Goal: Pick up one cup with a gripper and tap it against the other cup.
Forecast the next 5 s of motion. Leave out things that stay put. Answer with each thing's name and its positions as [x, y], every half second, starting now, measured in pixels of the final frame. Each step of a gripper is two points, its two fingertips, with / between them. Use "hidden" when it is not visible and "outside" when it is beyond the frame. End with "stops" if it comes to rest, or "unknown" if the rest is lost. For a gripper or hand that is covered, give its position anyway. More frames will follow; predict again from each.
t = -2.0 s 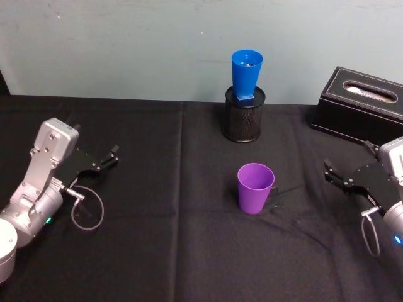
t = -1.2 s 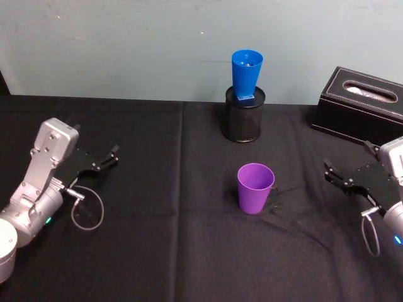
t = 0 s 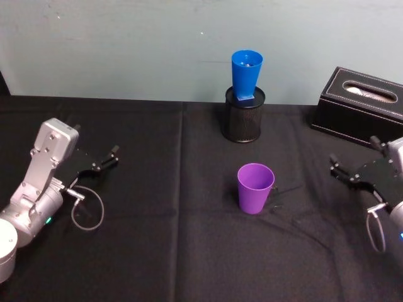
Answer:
robot's right gripper: [332, 158]/[371, 141] [328, 171]/[365, 152] [286, 213]/[314, 187] [264, 213]/[290, 187] [252, 203]/[277, 178] [245, 193]/[269, 169] [238, 191]/[262, 167] [237, 189]/[261, 166] [239, 187]/[259, 168] stops

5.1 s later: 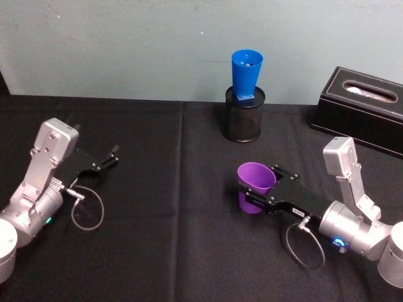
purple plastic cup: [255, 186] [255, 186] [255, 186] [255, 186] [255, 186] [255, 186] [256, 177] [254, 156] [249, 145] stops
robot's right gripper: [240, 185]/[258, 168] [240, 185]/[258, 168] [240, 185]/[258, 168] [240, 185]/[258, 168] [240, 185]/[258, 168] [240, 185]/[258, 168] [240, 178]/[257, 159] [239, 154]/[256, 134] [232, 143]/[249, 123] stops

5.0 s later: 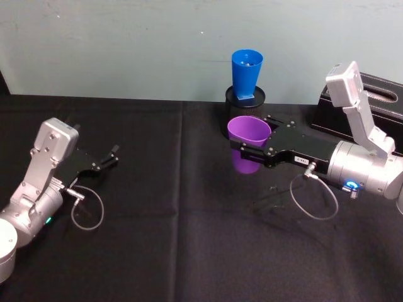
purple plastic cup: [248, 143] [248, 143] [248, 142] [248, 135] [246, 111] [246, 88] [246, 78] [247, 75] [246, 70] [247, 65] [248, 65]
robot's right gripper: [232, 142]/[249, 122] [232, 142]/[249, 122] [232, 142]/[249, 122] [233, 134]/[251, 114] [230, 106]/[248, 89] [231, 82]/[250, 66] [231, 73]/[250, 59] [232, 70]/[251, 56] [231, 65]/[250, 52] [232, 60]/[251, 47] [232, 60]/[251, 47]

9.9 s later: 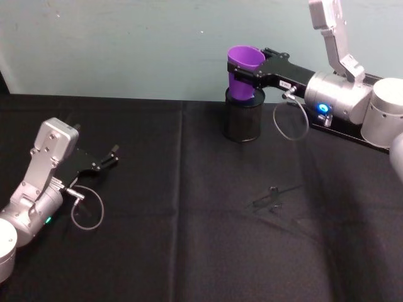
purple plastic cup: [244, 72] [246, 87] [252, 106] [257, 124] [259, 131] [258, 132] [259, 131] [259, 131] [259, 131] [252, 146] [253, 172]
robot's right gripper: [229, 67]/[248, 54] [231, 83]/[249, 68] [238, 102]/[255, 85] [241, 121]/[259, 104] [243, 129]/[260, 112] [243, 128]/[260, 112] [243, 128]/[260, 111] [243, 128]/[260, 111] [243, 128]/[260, 111] [236, 148]/[252, 130] [239, 175]/[255, 155]

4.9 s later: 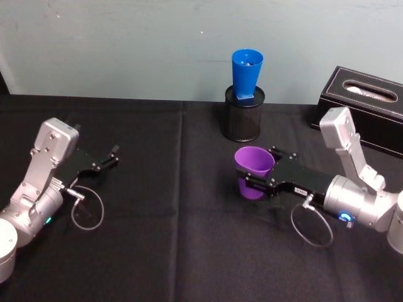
purple plastic cup: [253, 171] [253, 177] [253, 180] [253, 183] stops
robot's right gripper: [238, 172]/[255, 153] [238, 178]/[255, 159] [239, 182]/[255, 162] [238, 185]/[254, 166] [238, 185]/[254, 167] [237, 189]/[256, 166] [236, 189]/[258, 163] [248, 161]/[273, 137] [298, 143]/[333, 134] stops

